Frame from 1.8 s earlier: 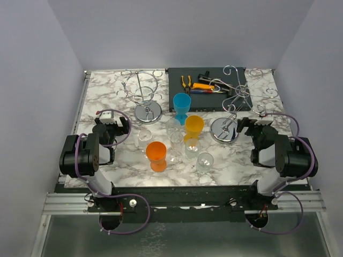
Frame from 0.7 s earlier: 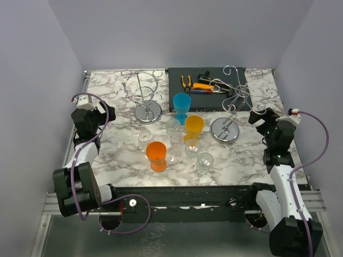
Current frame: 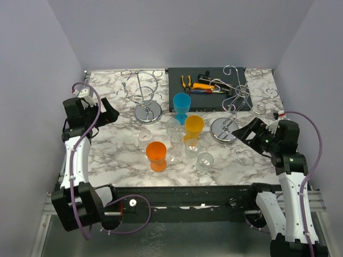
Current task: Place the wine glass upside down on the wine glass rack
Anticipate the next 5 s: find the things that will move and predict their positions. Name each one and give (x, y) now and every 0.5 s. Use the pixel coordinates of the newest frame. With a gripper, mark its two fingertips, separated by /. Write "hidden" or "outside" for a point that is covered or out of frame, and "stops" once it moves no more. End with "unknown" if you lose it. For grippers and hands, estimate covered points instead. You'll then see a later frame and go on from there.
clear ribbed wine glass: (204, 163) (204, 163) (204, 163) (204, 162) (204, 156) (207, 140) (201, 145) (204, 153) (206, 159) stops
chrome rack with curled arms: (239, 103) (239, 103) (239, 103) (239, 103) (239, 103) (236, 111) (230, 118) (232, 121) (234, 123) stops
robot's left gripper: (102, 117)/(118, 112) (103, 117)/(119, 113) (104, 118)/(121, 116) (107, 117)/(123, 116) (117, 108)/(132, 112) (138, 105)/(150, 113) (145, 113)/(156, 122) (153, 119)/(163, 129) (180, 109)/(190, 121) (205, 103)/(213, 109) (214, 103)/(215, 104)
robot's right gripper: (234, 132)/(245, 141) (210, 148)/(225, 153) (203, 151)/(216, 153) (207, 157)/(216, 158) (214, 154)/(215, 154) (219, 137)/(220, 137) (208, 142)/(209, 142) (212, 150)/(213, 149) (215, 154)/(216, 154) stops

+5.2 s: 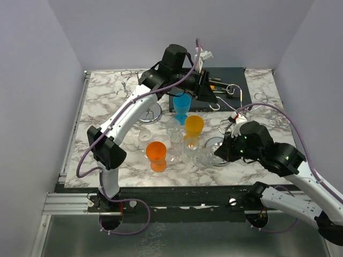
clear ribbed wine glass: (207, 157) (202, 146) (199, 140) (200, 131) (201, 136) (201, 131) (201, 118) (201, 102) (197, 96) (191, 92) (187, 92)
chrome rack with curled arms: (237, 123) (236, 117) (234, 109) (231, 105) (229, 106) stops
robot's left gripper: (216, 99)/(218, 101) (216, 88)/(217, 90) (213, 81)/(215, 83) (206, 74)/(208, 75) (205, 76)/(207, 78) (198, 71)/(208, 80) (181, 57)/(197, 68) (161, 74)/(174, 84) (174, 88)/(182, 95) (180, 97)/(182, 99) (177, 89)/(178, 90)
robot's right gripper: (216, 152)/(217, 151) (212, 142)/(213, 141) (208, 135)/(209, 135) (210, 126)/(211, 126) (209, 131)/(210, 131) (209, 125)/(210, 125) (208, 113)/(209, 113) (210, 91)/(210, 90) (206, 90)/(207, 90) (198, 86)/(199, 85) (190, 98)/(200, 89)

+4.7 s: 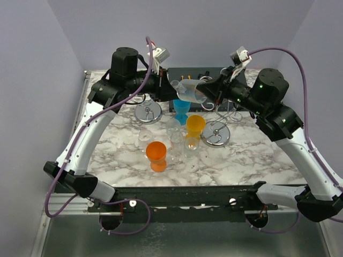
clear ribbed wine glass: (190, 90) (185, 93) (185, 102) (189, 110) (191, 105) (195, 103) (210, 87) (234, 73) (253, 70) (268, 70) (278, 74)
robot's left gripper: (180, 95)/(180, 95) (173, 84)/(174, 86) (174, 85)/(175, 87) (182, 92)/(182, 93) (184, 85)/(184, 87) (187, 80)/(188, 94) (188, 73)/(198, 99) (191, 72)/(202, 91) (214, 71)/(218, 93) (225, 82)/(230, 100) (231, 87)/(237, 100)
robot's right gripper: (197, 85)/(198, 85) (192, 106)/(203, 93) (187, 109)/(196, 97) (180, 114)/(187, 104) (183, 123)/(189, 116) (187, 120)/(193, 112) (200, 102)/(213, 95) (223, 82)/(241, 79) (245, 79)/(265, 80) (255, 79)/(276, 82) (262, 82)/(283, 85)

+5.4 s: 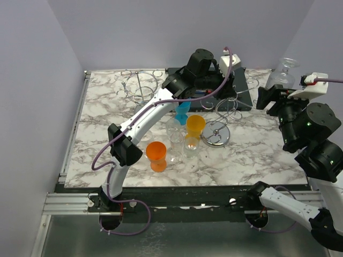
clear ribbed wine glass: (280, 79) (269, 86) (265, 88) (260, 94) (248, 107) (235, 121) (234, 116) (233, 111) (231, 111) (229, 108) (225, 107)
chrome rack with curled arms: (227, 105) (226, 103) (226, 100) (226, 97) stops
robot's left gripper: (234, 90)/(236, 94) (234, 88)/(234, 88) (235, 84)/(235, 84) (233, 81)/(233, 82) (225, 65)/(238, 80) (211, 59)/(226, 78) (202, 78)/(214, 96) (197, 81)/(210, 98) (195, 83)/(206, 98) (191, 82)/(200, 94) (195, 86)/(202, 97)
robot's right gripper: (261, 87)/(282, 89) (253, 95)/(273, 95) (247, 97)/(266, 97) (246, 100)/(265, 99) (234, 117)/(249, 113) (224, 133)/(239, 128) (225, 128)/(240, 124) (222, 120)/(238, 116) (221, 117)/(236, 114) (218, 114)/(233, 112) (213, 113)/(227, 109)

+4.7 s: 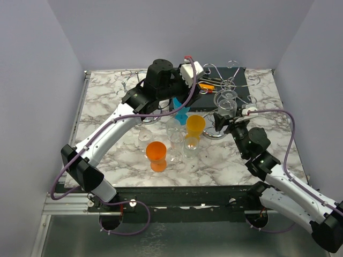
clear ribbed wine glass: (227, 105) (224, 108) (221, 110) (225, 113) (223, 112) (222, 111) (223, 111) (223, 112) (223, 111) (221, 112) (217, 113)
robot's left gripper: (193, 84)/(201, 95) (195, 86)/(202, 97) (194, 86)/(202, 97) (194, 84)/(202, 95) (194, 84)/(202, 95) (193, 83)/(203, 96) (191, 81)/(203, 94) (190, 83)/(202, 98) (191, 83)/(202, 98) (195, 81)/(205, 95) (197, 79)/(206, 91)
robot's right gripper: (216, 112)/(231, 109) (211, 114)/(225, 109) (210, 117)/(224, 110) (213, 121)/(227, 114) (211, 121)/(227, 116) (220, 121)/(238, 116) (215, 100)/(234, 96) (219, 55)/(240, 55) (248, 64)/(263, 67) (247, 75)/(257, 77) (251, 82)/(259, 84)

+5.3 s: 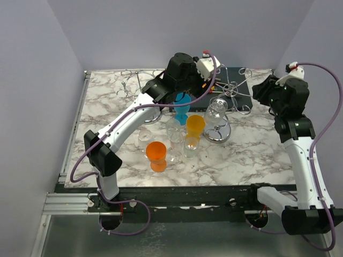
clear ribbed wine glass: (215, 112) (213, 112) (214, 112) (214, 112) hidden (214, 112) (213, 111) (212, 108) (212, 100) (212, 97) (212, 96)
chrome rack with curled arms: (227, 101) (228, 101) (228, 101) (228, 101) (228, 101) (228, 101) (230, 102) (232, 103) (234, 102) stops
robot's left gripper: (199, 75)/(209, 88) (198, 70)/(210, 86) (188, 55)/(204, 72) (203, 58)/(217, 80) (244, 107)/(243, 132) (249, 112)/(247, 126) (247, 116)/(247, 118) (241, 117)/(241, 119) (235, 111)/(235, 113) (226, 100)/(226, 114) (223, 90)/(230, 115)
robot's right gripper: (255, 87)/(262, 90) (257, 84)/(268, 87) (251, 70)/(266, 73) (238, 65)/(252, 67) (237, 71)/(247, 73) (239, 73)/(246, 75) (244, 75)/(252, 77) (253, 79)/(261, 82) (261, 81)/(269, 85) (262, 82)/(272, 87) (272, 62)/(290, 69)

